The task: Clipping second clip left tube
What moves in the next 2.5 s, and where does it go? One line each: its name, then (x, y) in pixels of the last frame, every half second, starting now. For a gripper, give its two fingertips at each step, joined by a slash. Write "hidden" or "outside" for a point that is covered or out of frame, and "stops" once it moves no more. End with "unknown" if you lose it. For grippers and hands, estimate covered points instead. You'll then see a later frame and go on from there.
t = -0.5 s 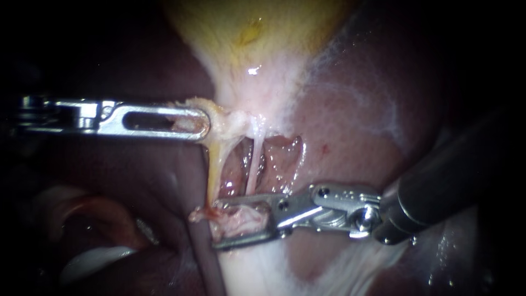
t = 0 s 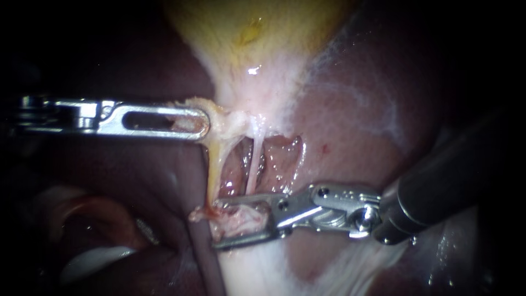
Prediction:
yellowish tissue tube: (215, 173) (219, 171) (228, 170) stops
right gripper: (215, 203)/(214, 244) (229, 192)/(225, 235) (238, 188)/(229, 229) (224, 194)/(217, 224) (210, 200)/(205, 220) (196, 206)/(192, 216)

